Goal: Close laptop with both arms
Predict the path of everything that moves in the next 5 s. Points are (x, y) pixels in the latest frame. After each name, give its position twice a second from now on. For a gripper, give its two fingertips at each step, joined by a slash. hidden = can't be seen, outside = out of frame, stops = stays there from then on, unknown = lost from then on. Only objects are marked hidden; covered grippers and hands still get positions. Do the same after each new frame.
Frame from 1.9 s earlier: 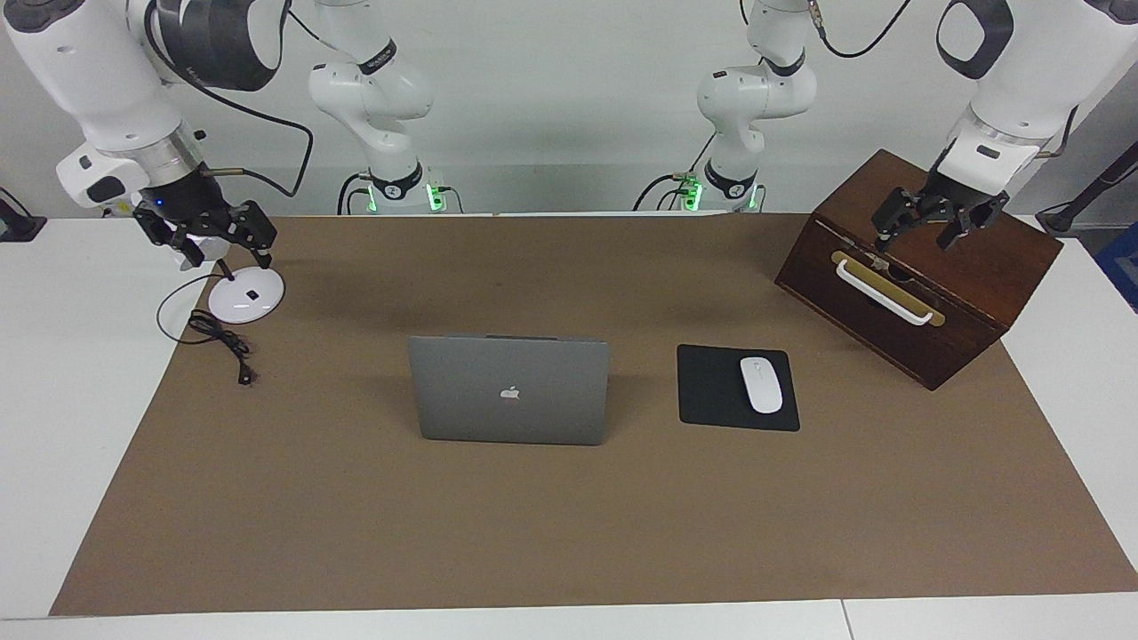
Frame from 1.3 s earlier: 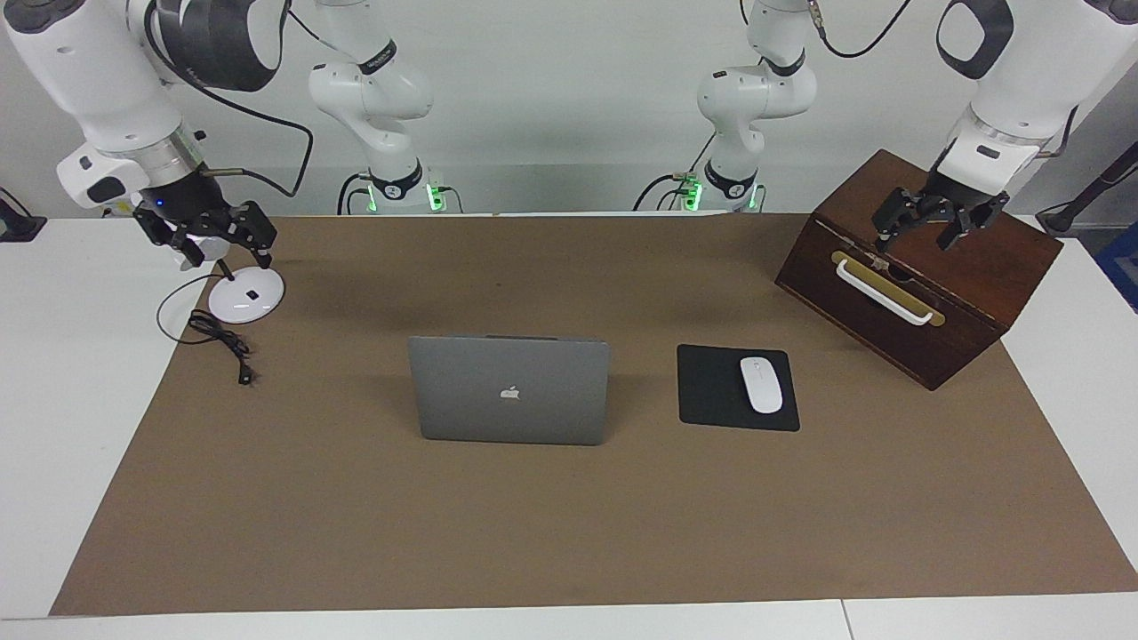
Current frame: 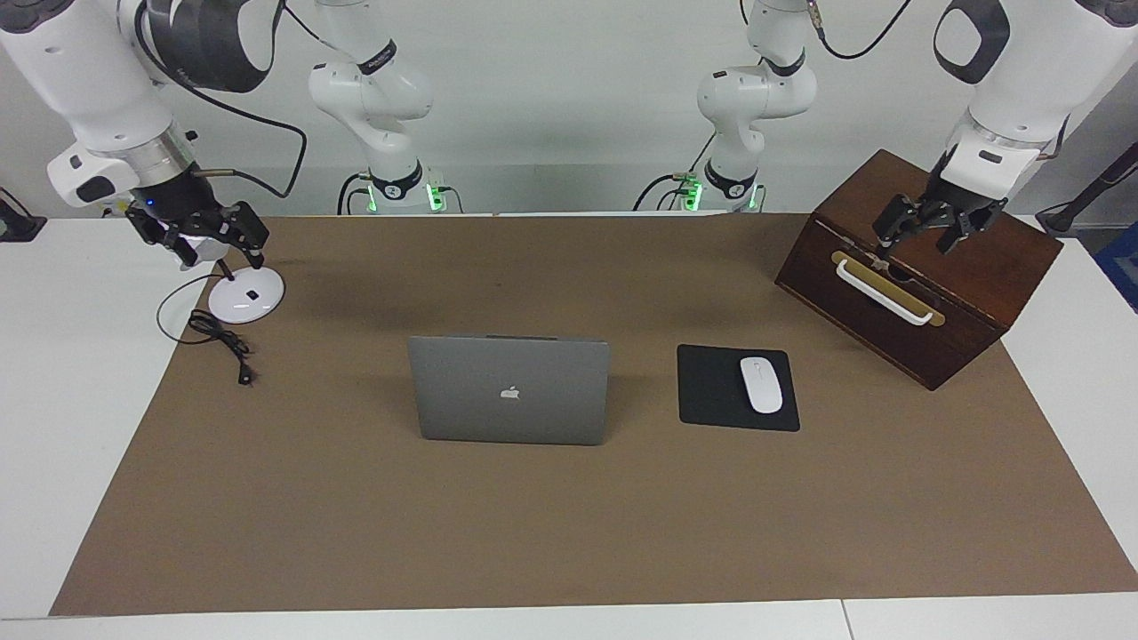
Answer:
robot's left gripper: (885, 254)/(941, 248) (885, 254)/(941, 248) (885, 254)/(941, 248) (900, 259)/(916, 257) (910, 260)/(910, 260) (882, 274)/(883, 274) (802, 293)/(802, 293) (730, 287)/(731, 287) (682, 287)/(682, 287) (655, 304)/(655, 305) (633, 317)/(634, 317)
robot's right gripper: (195, 262)/(257, 265) (194, 262)/(257, 265) (195, 262)/(257, 265) (196, 262)/(258, 265) (196, 262)/(258, 265) (197, 262)/(259, 265) (204, 266)/(255, 268) (227, 273)/(234, 273) (277, 300)/(278, 300) (420, 309)/(420, 309) (512, 290)/(512, 290)

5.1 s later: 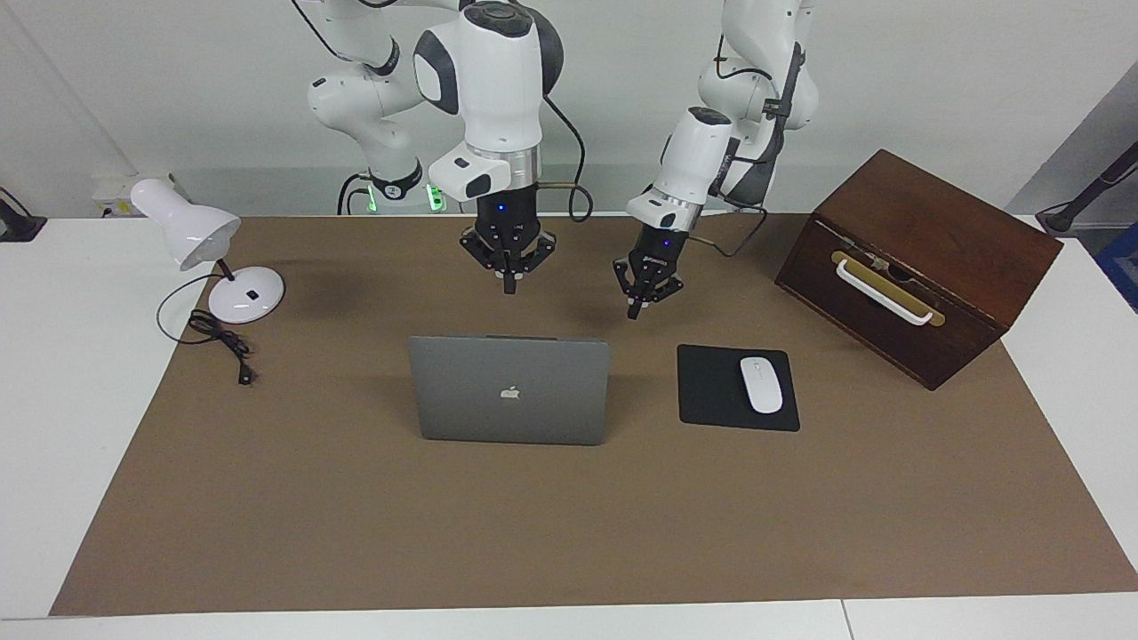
robot's left gripper: (631, 318)/(631, 318) (614, 324)/(614, 324) (601, 332)/(601, 332) (598, 342)/(598, 342) (586, 348)/(586, 348) stops
robot's right gripper: (508, 292)/(508, 292) (478, 318)/(478, 318) (468, 368)/(469, 368) (490, 383)/(490, 383) (506, 380)/(507, 380) (510, 383)/(510, 383) (511, 383)/(512, 383) (515, 375)/(515, 375) (509, 360)/(510, 360) stops

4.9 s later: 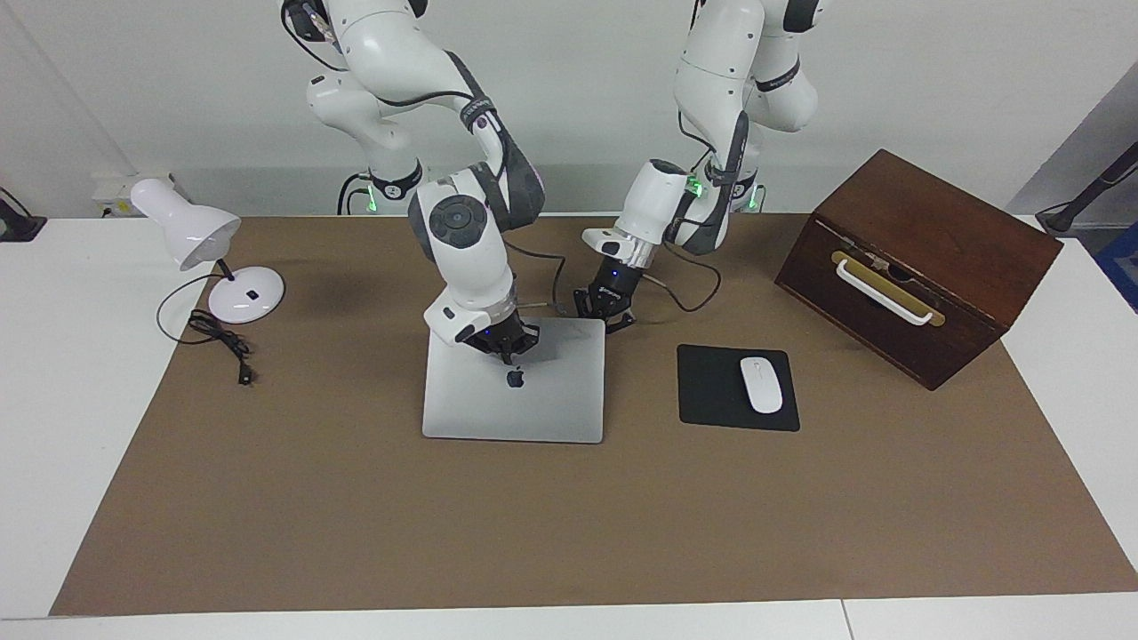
robot's left gripper: (586, 348)/(587, 348) (586, 348)/(586, 348) (586, 348)/(586, 348) (586, 348)/(587, 348) (586, 348)/(587, 348) (586, 348)/(587, 348) (587, 348)/(587, 348) (587, 347)/(588, 347) (591, 337)/(591, 337) (608, 316)/(609, 316) (641, 292)/(641, 292)
robot's right gripper: (508, 361)/(509, 361) (511, 365)/(512, 365) (512, 365)/(512, 365) (510, 366)/(511, 366) (506, 359)/(507, 359) (447, 342)/(447, 342) (295, 308)/(296, 308) (198, 242)/(237, 245) (173, 230)/(232, 235) (181, 233)/(240, 237) (186, 237)/(246, 240)

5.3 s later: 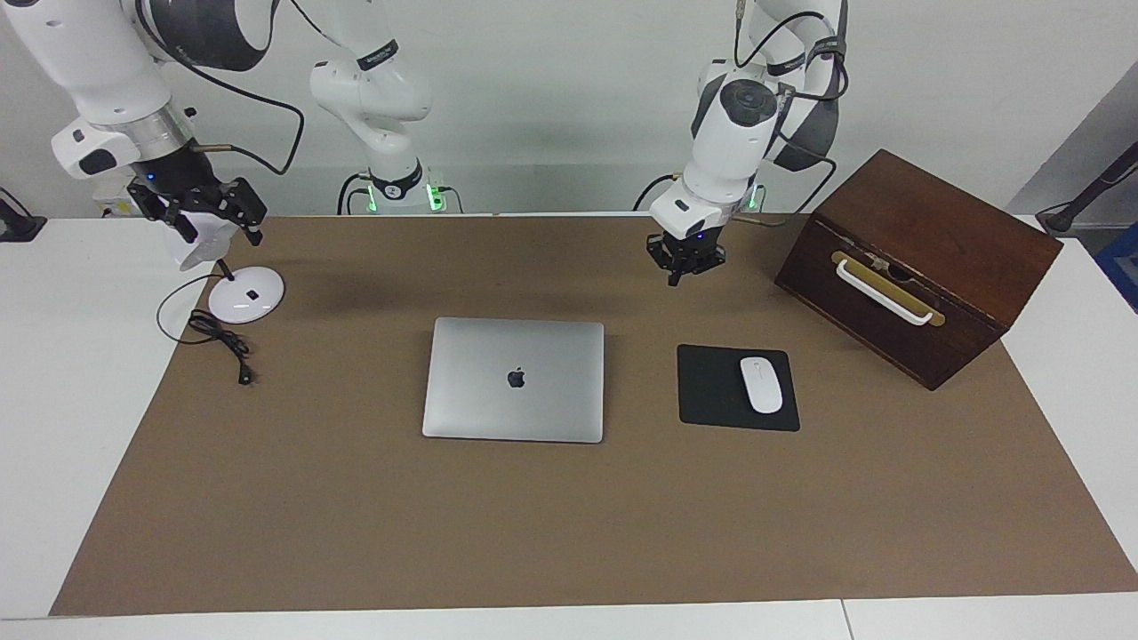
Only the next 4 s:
robot's left gripper: (672, 283)/(673, 283) (751, 270)/(751, 270) (816, 262)/(834, 262) (855, 248)/(912, 243) (885, 244)/(942, 237) (884, 250)/(938, 241) (871, 247)/(927, 243) stops

